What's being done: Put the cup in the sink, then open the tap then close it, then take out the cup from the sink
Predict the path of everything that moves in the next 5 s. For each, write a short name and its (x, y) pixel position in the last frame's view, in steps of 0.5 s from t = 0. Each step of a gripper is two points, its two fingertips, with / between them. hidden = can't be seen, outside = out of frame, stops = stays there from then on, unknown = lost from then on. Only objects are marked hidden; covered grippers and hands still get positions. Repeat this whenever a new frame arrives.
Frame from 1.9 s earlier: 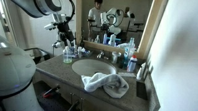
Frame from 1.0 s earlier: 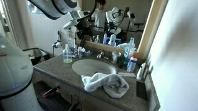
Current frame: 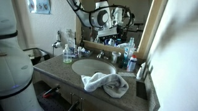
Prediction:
white and green mug: (116, 57) (116, 57) (116, 57) (116, 57) (116, 57) (116, 57) (115, 57) (114, 57) (111, 56) (105, 60) (98, 65)
gripper: (115, 43)/(106, 45) (117, 47)/(108, 48) (117, 51)/(109, 52) (116, 52)/(108, 53) (117, 54)/(109, 54) (114, 56)/(111, 56) (113, 57)/(112, 57) (111, 55)/(111, 55) (108, 54)/(107, 54) (100, 57)/(100, 57) (94, 62)/(94, 62)

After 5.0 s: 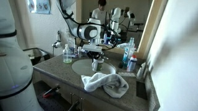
white and green mug: (98, 65) (96, 67) (97, 67) stops
gripper: (94, 62)/(94, 62) (93, 65)/(92, 65) (94, 65)/(93, 65) (94, 65)/(94, 65) (95, 66)/(94, 66) (96, 66)/(95, 66) (95, 68)/(95, 68) (95, 68)/(94, 68) (94, 68)/(93, 68) (96, 67)/(92, 67) (98, 66)/(90, 66)

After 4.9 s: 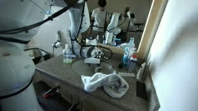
gripper: (98, 66)/(90, 66) (99, 65)/(91, 65) (99, 63)/(91, 63) (98, 60)/(89, 60) (100, 54)/(92, 54) (103, 50)/(95, 50) (105, 50)/(98, 51) (105, 52)/(100, 53) (103, 52)/(102, 52) stops

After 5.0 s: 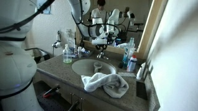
gripper: (103, 52)/(102, 52) (103, 51)/(102, 51) (103, 51)/(102, 51) (103, 51)/(102, 51) (103, 51)/(102, 51) (103, 51)/(102, 51) (104, 44)/(100, 45) (106, 40)/(98, 40) (106, 40)/(98, 40) (106, 40)/(98, 41) (106, 43)/(98, 44)

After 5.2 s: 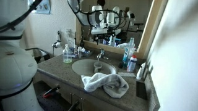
gripper: (106, 44)/(98, 45) (106, 45)/(98, 46) (106, 47)/(98, 47) (105, 50)/(98, 50) (103, 50)/(100, 50) (103, 50)/(100, 50) (103, 52)/(100, 52) (103, 52)/(100, 52) (104, 55)/(97, 54) (101, 59)/(93, 57) (100, 64)/(91, 62)

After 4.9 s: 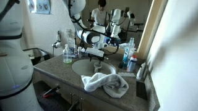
white and green mug: (98, 68) (98, 68) (98, 68) (98, 68) (98, 68) (98, 68) (98, 68) (99, 68) (101, 68) (103, 65) (106, 62)
gripper: (100, 63)/(91, 61) (99, 67)/(91, 65) (99, 70)/(91, 68) (100, 71)/(92, 69) (98, 72)/(93, 71) (97, 72)/(96, 71) (97, 72)/(96, 71) (98, 69)/(97, 69) (99, 73)/(98, 72) (101, 69)/(101, 68) (105, 64)/(104, 64)

